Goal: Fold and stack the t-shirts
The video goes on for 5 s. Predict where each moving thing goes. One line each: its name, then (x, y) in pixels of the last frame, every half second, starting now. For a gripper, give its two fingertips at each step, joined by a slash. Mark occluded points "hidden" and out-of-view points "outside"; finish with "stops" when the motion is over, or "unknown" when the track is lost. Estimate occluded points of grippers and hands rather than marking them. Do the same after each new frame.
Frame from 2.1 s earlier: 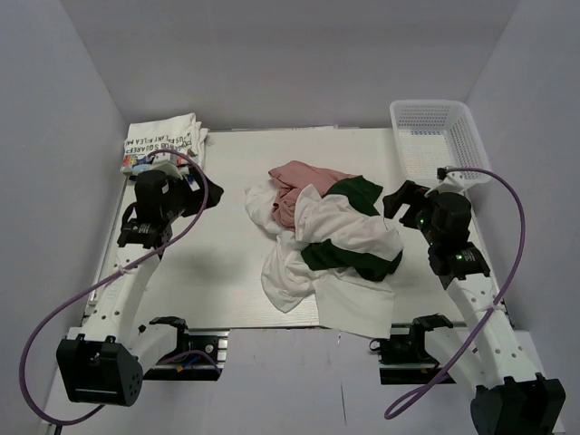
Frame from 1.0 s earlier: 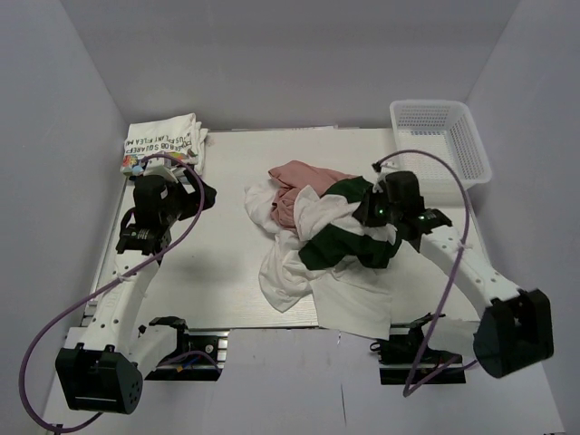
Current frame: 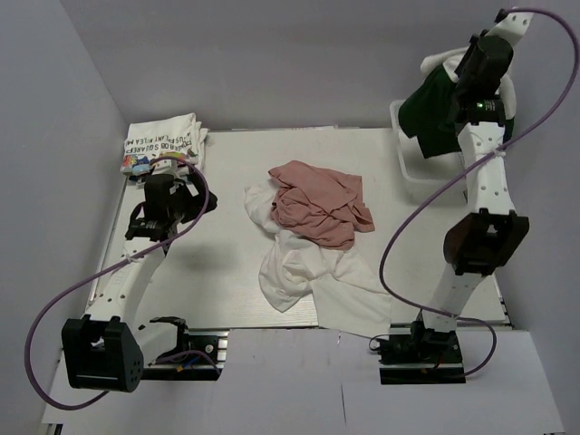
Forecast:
green and white t-shirt: (449, 107) (444, 125) (439, 143) (436, 152) stops
pink t-shirt: (319, 204) (319, 204) (319, 204) (332, 187) (360, 151) (399, 115) (428, 127) (431, 147) (433, 150) (434, 149) (440, 145)
robot's left gripper: (190, 208)/(215, 197) (190, 208)/(215, 197) (190, 205)/(215, 194) (189, 202)/(215, 192) (188, 203)/(214, 192) (194, 204)/(219, 194) (202, 207)/(227, 197) (209, 206)/(233, 197) stops
robot's right gripper: (477, 54)/(480, 55) (414, 127)/(439, 133) (364, 143)/(392, 139) (309, 213)/(329, 207) (346, 160)/(346, 160) (448, 46)/(448, 46) (490, 87)/(490, 87) (425, 141)/(443, 146) (405, 125)/(420, 123) (404, 157)/(421, 153) (417, 154)/(417, 154)

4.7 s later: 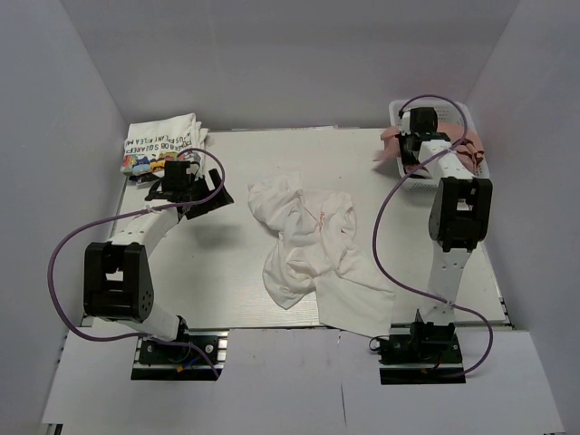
white Coca-Cola t-shirt: (319, 254) (319, 254) (319, 254) (319, 254) (320, 254) (321, 252) (300, 191) (282, 158) (300, 194) (302, 196) (299, 191)
robot's left gripper: (209, 210)/(233, 201) (209, 211)/(232, 201) (211, 209)/(234, 199) (246, 202)/(265, 197) (259, 206)/(259, 206) (257, 205)/(257, 205) (236, 157)/(236, 157) (162, 119)/(162, 119) (195, 97)/(195, 97) (209, 192)/(235, 185) (189, 228)/(215, 212)
robot's right gripper: (410, 161)/(410, 161) (448, 131)/(448, 131) (450, 138)/(450, 138) (405, 138)/(432, 142) (346, 186)/(372, 188) (337, 207)/(341, 207) (372, 144)/(372, 144) (421, 99)/(421, 99) (401, 78)/(401, 78) (355, 176)/(381, 177) (350, 194)/(376, 195)

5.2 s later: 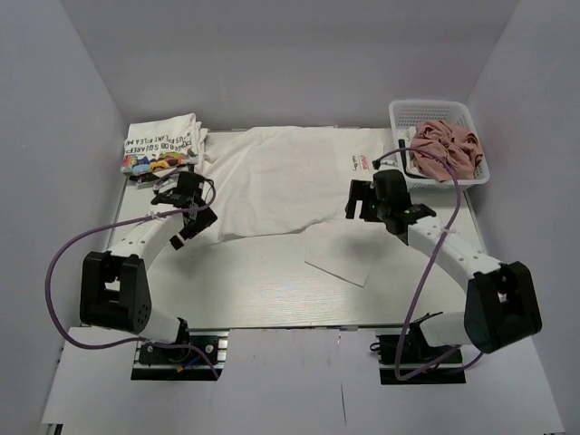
white Coca-Cola t-shirt: (299, 190) (299, 190) (299, 190) (299, 189) (298, 185) (296, 176) (309, 182) (299, 214) (285, 240) (285, 232) (285, 230)
robot's left gripper: (184, 243)/(207, 225) (197, 250)/(212, 236) (206, 241)/(206, 241) (194, 228)/(194, 228) (194, 211)/(194, 211) (170, 137)/(170, 137) (94, 97)/(94, 97) (62, 120)/(62, 120) (187, 156)/(187, 156) (191, 167)/(212, 152) (204, 181)/(227, 167)
robot's right gripper: (347, 208)/(374, 210) (348, 231)/(375, 233) (344, 272)/(372, 267) (345, 281)/(367, 277) (358, 232)/(358, 232) (411, 134)/(411, 134) (573, 67)/(573, 67) outside (381, 99)/(381, 99) (343, 141)/(366, 130) (347, 164)/(374, 160)

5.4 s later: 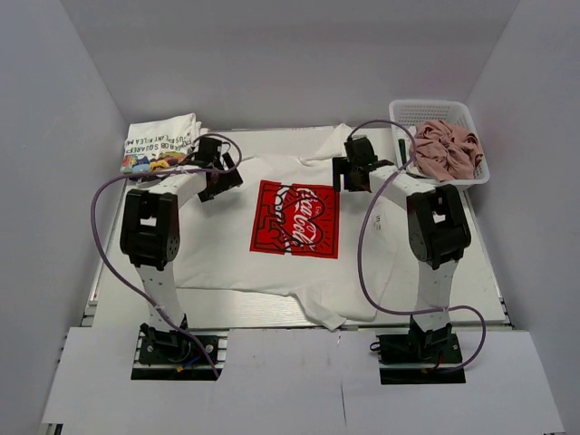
white Coca-Cola t-shirt: (285, 228) (285, 218) (284, 213) (284, 213) (283, 213) (282, 212) (281, 213) (281, 214) (281, 214) (281, 211) (281, 202)
robot's left gripper: (214, 196)/(237, 185) (217, 184)/(239, 174) (199, 192)/(220, 179) (236, 174)/(260, 164) (250, 197)/(273, 191) (243, 197)/(267, 192) (244, 197)/(269, 192) (233, 208)/(259, 200) (219, 242)/(245, 231) (216, 238)/(242, 226) (218, 203)/(243, 191)
robot's right gripper: (339, 187)/(365, 186) (339, 174)/(362, 176) (330, 187)/(352, 186) (349, 187)/(374, 189) (352, 188)/(376, 191) (354, 188)/(377, 194) (359, 184)/(383, 190) (317, 213)/(342, 205) (304, 306)/(320, 288) (318, 282)/(318, 282) (328, 223)/(328, 223)

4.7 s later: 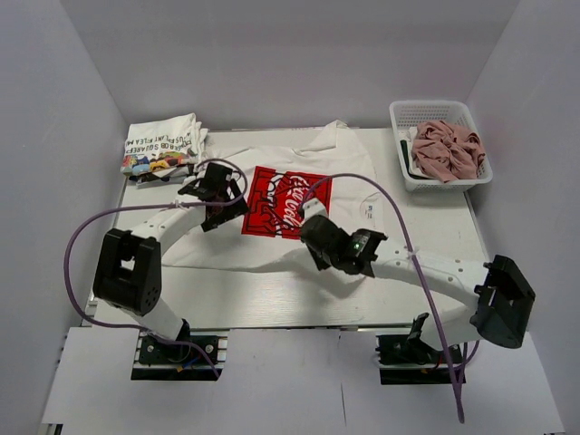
white Coca-Cola t-shirt: (281, 209) (281, 197) (281, 197) (281, 197) (281, 197) (280, 198) (284, 215) (285, 217) stops
robot's left gripper: (217, 225)/(243, 213) (215, 193)/(240, 181) (196, 226)/(220, 211) (159, 280)/(177, 258) (177, 256)/(177, 256) (174, 250)/(174, 250) (174, 251)/(174, 251) (173, 252)/(183, 238) (175, 249)/(189, 230) stops
robot's right gripper: (318, 254)/(318, 254) (326, 198)/(326, 198) (316, 204)/(339, 192) (333, 218)/(352, 215) (337, 220)/(342, 219) (346, 222)/(346, 222) (360, 302)/(381, 304) (327, 298)/(350, 295) (303, 316)/(323, 306) (275, 330)/(288, 310) (286, 336)/(300, 310)

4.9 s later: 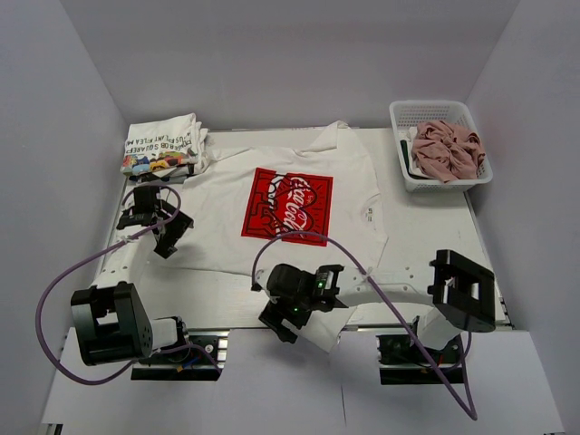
white Coca-Cola t-shirt: (284, 220) (284, 221) (284, 222) (284, 222) (284, 222) (284, 221) (282, 215) (281, 204) (279, 194) stops
robot's left gripper: (176, 248)/(191, 227) (167, 276)/(181, 252) (174, 283)/(184, 266) (174, 275)/(181, 263) (169, 272)/(180, 253) (176, 255)/(176, 255) (176, 243)/(176, 243) (178, 219)/(178, 219) (184, 204)/(184, 204) (185, 195)/(196, 181) (183, 197)/(202, 177)
robot's right gripper: (281, 339)/(294, 313) (310, 335)/(324, 310) (311, 344)/(321, 321) (313, 333)/(314, 331) (313, 330)/(313, 330) (315, 323)/(315, 323) (317, 273)/(317, 273) (329, 225)/(329, 225) (340, 193)/(340, 193) (336, 180)/(353, 170) (329, 208)/(354, 201)

